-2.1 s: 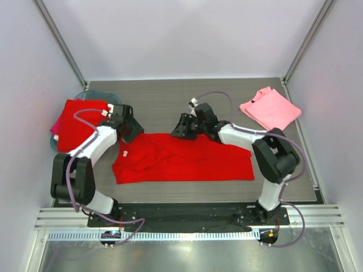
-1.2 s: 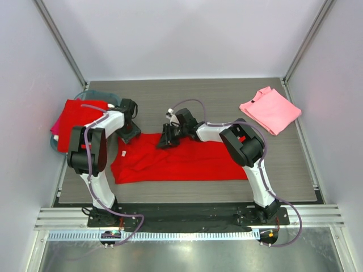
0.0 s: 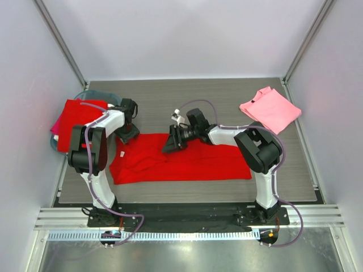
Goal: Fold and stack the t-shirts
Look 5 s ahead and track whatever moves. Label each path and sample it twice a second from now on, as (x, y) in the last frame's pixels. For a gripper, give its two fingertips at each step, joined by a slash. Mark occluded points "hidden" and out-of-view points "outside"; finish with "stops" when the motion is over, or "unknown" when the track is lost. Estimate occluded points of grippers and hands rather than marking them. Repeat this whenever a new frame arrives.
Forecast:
robot's right gripper: (162, 152)/(166, 153) (154, 145)/(159, 146) (154, 150)/(158, 151) (152, 156)/(154, 157) (158, 161)/(158, 161) (168, 179)/(173, 181) (161, 166)/(166, 166) (147, 162)/(150, 163) (139, 176)/(143, 176) (136, 169)/(141, 169) (134, 167)/(139, 167)

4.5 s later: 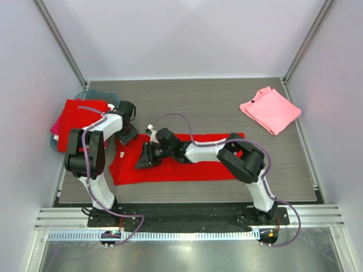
robot's left gripper: (128, 144)/(134, 139) (128, 144)/(134, 139) (128, 144)/(134, 139) (127, 143)/(136, 136) (138, 157)/(138, 157) (143, 168)/(143, 168) (141, 171)/(141, 171) (138, 161)/(138, 161) (137, 144)/(137, 144) (141, 145)/(141, 145) (145, 137)/(145, 137)
robot's right gripper: (136, 168)/(140, 168) (135, 168)/(139, 168) (135, 179)/(139, 178) (146, 163)/(150, 163) (164, 169)/(164, 169) (166, 168)/(166, 168) (172, 169)/(172, 169) (183, 163)/(183, 163) (220, 161)/(220, 161) (233, 172)/(233, 172) (231, 174)/(231, 174)

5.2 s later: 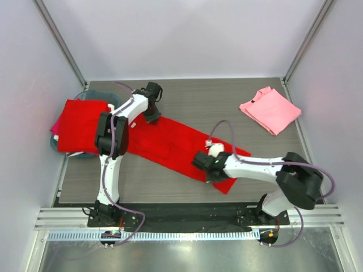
red t-shirt: (181, 150) (184, 146) (184, 145) (184, 145) (184, 145) (184, 145) (184, 145) (184, 145) (185, 136) (185, 128) (185, 125)
robot's left gripper: (155, 124)/(155, 124) (194, 106)/(194, 106) (193, 101)/(201, 97) (160, 138)/(174, 133) (149, 181)/(159, 177) (152, 190)/(159, 187) (151, 195)/(156, 193) (156, 195)/(157, 194) (161, 176)/(161, 176) (159, 138)/(159, 138) (162, 124)/(162, 124)
robot's right gripper: (213, 180)/(213, 180) (165, 188)/(165, 188) (194, 167)/(200, 167) (205, 188)/(212, 189) (204, 197)/(207, 198) (205, 199)/(208, 200) (206, 200)/(210, 201) (207, 201)/(207, 201) (209, 180)/(209, 180) (209, 142)/(209, 142) (210, 134)/(210, 134)

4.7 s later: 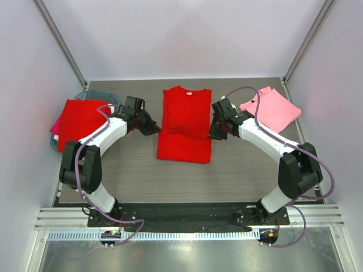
red t-shirt: (185, 126) (185, 124) (185, 123) (185, 121) (185, 121) (185, 121) (186, 122) (187, 122) (187, 122) (188, 126) (189, 135)
robot's left gripper: (161, 130)/(161, 130) (163, 120)/(163, 120) (162, 117)/(162, 117) (163, 116)/(165, 114) (154, 129)/(162, 123) (154, 149)/(161, 143) (157, 151)/(163, 146) (158, 152)/(162, 149) (162, 151)/(162, 151) (161, 148)/(161, 148) (169, 162)/(169, 162)
robot's right gripper: (209, 137)/(209, 137) (210, 130)/(210, 130) (210, 122)/(210, 122) (205, 118)/(215, 122) (210, 131)/(219, 134) (206, 149)/(213, 152) (207, 152)/(211, 154) (208, 153)/(208, 153) (208, 153)/(208, 153) (211, 150)/(211, 151) (220, 155)/(220, 155)

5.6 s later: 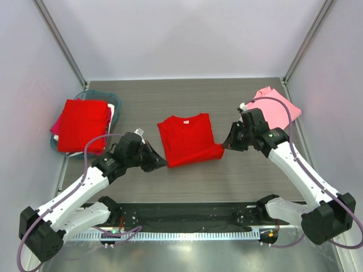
red t-shirt: (189, 141) (189, 138) (189, 136) (189, 133) (187, 129) stops
folded pink t-shirt: (271, 110) (271, 110) (271, 110) (271, 110) (271, 110) (271, 110) (271, 110) (271, 110) (271, 110) (271, 110) (255, 107)
robot's left gripper: (167, 162)/(167, 162) (164, 141)/(164, 140) (161, 128)/(161, 128) (161, 120)/(161, 120) (158, 118)/(160, 115) (152, 129)/(160, 120) (156, 138)/(165, 131) (159, 143)/(168, 138) stops
robot's right gripper: (224, 146)/(224, 146) (221, 129)/(221, 129) (214, 115)/(214, 115) (211, 109)/(211, 109) (202, 103)/(209, 106) (206, 111)/(220, 116) (241, 106)/(249, 107) (242, 113)/(251, 109) (244, 115)/(252, 110) (248, 112)/(248, 112) (233, 100)/(234, 100)

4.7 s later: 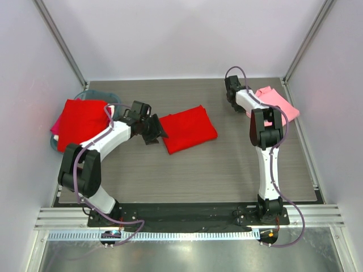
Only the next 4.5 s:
folded pink t-shirt: (269, 110) (246, 105) (246, 105) (246, 105) (246, 105) (247, 107) (246, 112) stops
robot's left gripper: (159, 141)/(168, 136) (159, 143)/(167, 138) (158, 142)/(166, 137) (157, 143)/(165, 137) (157, 144)/(165, 138) (157, 143)/(165, 138) (156, 145)/(164, 140) (154, 145)/(163, 139) (155, 140)/(165, 132) (160, 134)/(167, 127)
robot's right gripper: (246, 110)/(246, 110) (221, 92)/(232, 92) (218, 101)/(226, 102) (231, 112)/(241, 112) (232, 121)/(238, 120) (238, 122)/(238, 122) (232, 133)/(235, 132) (216, 122)/(228, 121) (200, 114)/(211, 116) (197, 113)/(205, 116)

